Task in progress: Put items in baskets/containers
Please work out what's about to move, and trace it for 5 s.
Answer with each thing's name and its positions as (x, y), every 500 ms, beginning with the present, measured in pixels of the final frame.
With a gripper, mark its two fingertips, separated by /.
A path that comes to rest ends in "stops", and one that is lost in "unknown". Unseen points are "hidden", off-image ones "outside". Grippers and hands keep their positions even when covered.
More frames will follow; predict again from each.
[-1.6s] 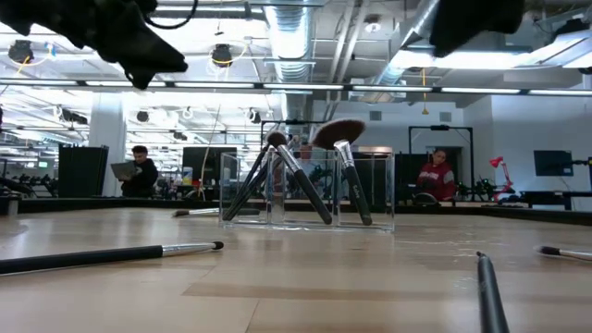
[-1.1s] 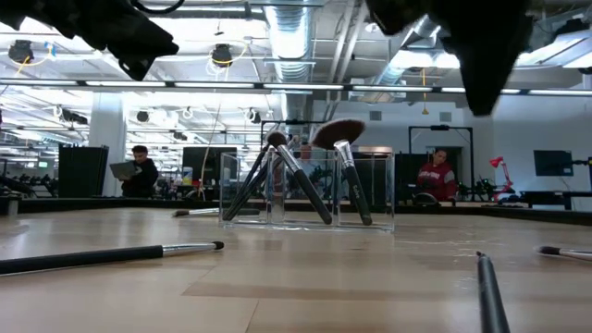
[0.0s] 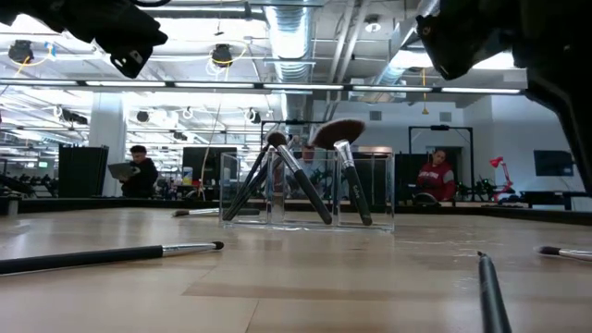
robot's left gripper: (165, 38)/(159, 28) (162, 49)/(156, 40) (144, 34)/(136, 23) (132, 25)/(122, 13) (132, 37)/(122, 25) (132, 44)/(123, 32) (132, 42)/(122, 30) stops

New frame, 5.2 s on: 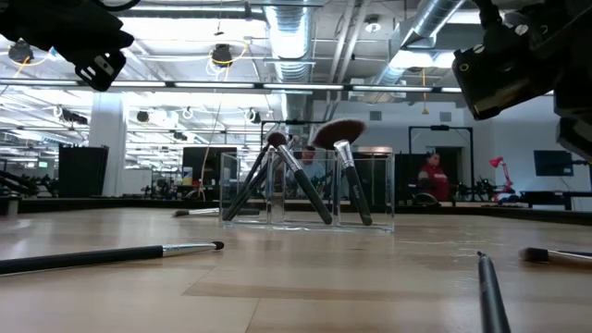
small flat makeup brush: (564, 257) (518, 192) (367, 85) (300, 76) (295, 100) (310, 113) (311, 132) (313, 152) (307, 161) (301, 170) (298, 176)
robot's right gripper: outside (563, 237)/(562, 235) (328, 77)/(329, 77) (291, 69)/(292, 69) (292, 83)/(293, 83) (301, 106)/(302, 107) (312, 129)/(313, 130) (308, 143)/(309, 144) (296, 154)/(299, 155) (295, 135)/(302, 139) (317, 73)/(325, 78)

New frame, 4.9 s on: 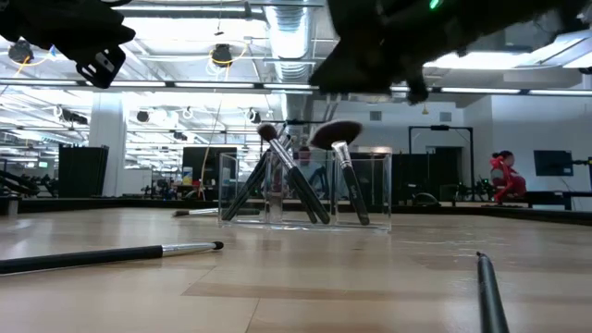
robot's left gripper: (132, 33)/(122, 21) (132, 34)/(123, 22) (158, 51)/(152, 42) (184, 115)/(184, 111) (190, 162)/(190, 161) (181, 168)/(182, 169) (191, 161)/(193, 162) (203, 184)/(203, 184) (197, 201)/(200, 202) (199, 206)/(200, 207) (197, 207)/(198, 211)
robot's right gripper: (309, 87)/(317, 91) (321, 65)/(328, 70) (303, 41)/(310, 46) outside outside outside outside (301, 22)/(306, 22) (306, 39)/(309, 38) stops

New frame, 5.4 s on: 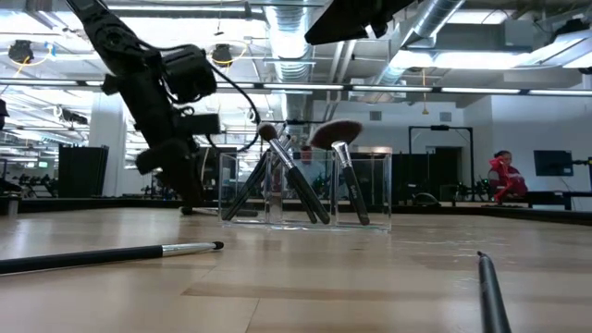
robot's left gripper: (204, 199)/(200, 204) (207, 194)/(203, 199) (201, 215)/(196, 219) (200, 209)/(199, 210) (192, 213)/(192, 213) (174, 202)/(174, 202) (178, 180)/(177, 180) (209, 189)/(204, 195) (220, 188)/(217, 192) (231, 194)/(229, 196) (223, 204)/(220, 206)
robot's right gripper: (306, 39)/(309, 41) (304, 39)/(307, 41) (304, 39)/(307, 41) (304, 38)/(307, 41) (305, 41)/(308, 44) (308, 46)/(310, 49) (301, 48)/(303, 52) (298, 44)/(300, 48) (297, 40)/(299, 44) (298, 35)/(300, 40) (300, 29)/(301, 34)

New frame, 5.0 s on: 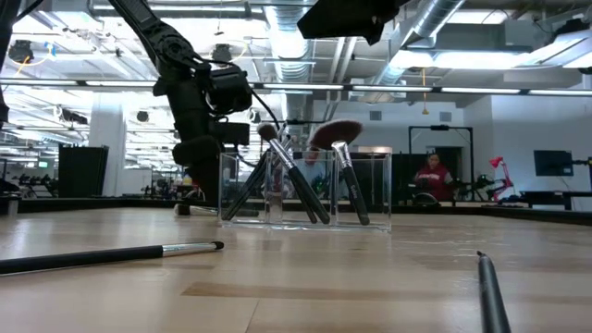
wide flat makeup brush: (216, 212) (214, 211) (213, 211) (207, 188) (189, 151) (176, 119) (171, 98) (172, 86) (171, 84) (175, 85) (218, 50)
robot's left gripper: (223, 204)/(220, 206) (211, 213)/(208, 215) (211, 213)/(210, 213) (192, 199)/(191, 200) (180, 145)/(178, 145) (169, 128)/(167, 126) (165, 101)/(163, 98) (166, 88)/(165, 84) (169, 87)/(167, 82) (170, 86)/(167, 79) outside
robot's right gripper: (300, 29)/(301, 34) (300, 29)/(301, 34) (300, 30)/(302, 35) (305, 39)/(307, 43) (289, 17)/(292, 22) (201, 63)/(206, 59) (175, 88)/(180, 64) (181, 88)/(183, 72) (181, 86)/(182, 76) (177, 85)/(178, 80) (217, 57)/(219, 54)

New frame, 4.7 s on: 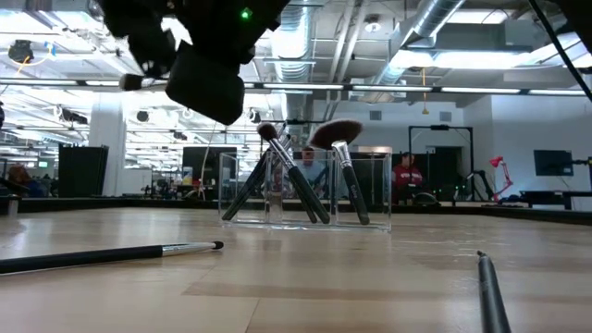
wide flat makeup brush: (178, 85) (245, 26) hidden hidden (266, 7) (268, 5) (264, 7) (258, 12) (259, 10) (258, 12) (255, 14)
robot's left gripper: (176, 69)/(170, 58) outside outside outside outside outside outside outside outside outside outside
robot's right gripper: (185, 88)/(186, 84) (243, 32)/(246, 30) outside outside outside outside outside outside outside outside outside

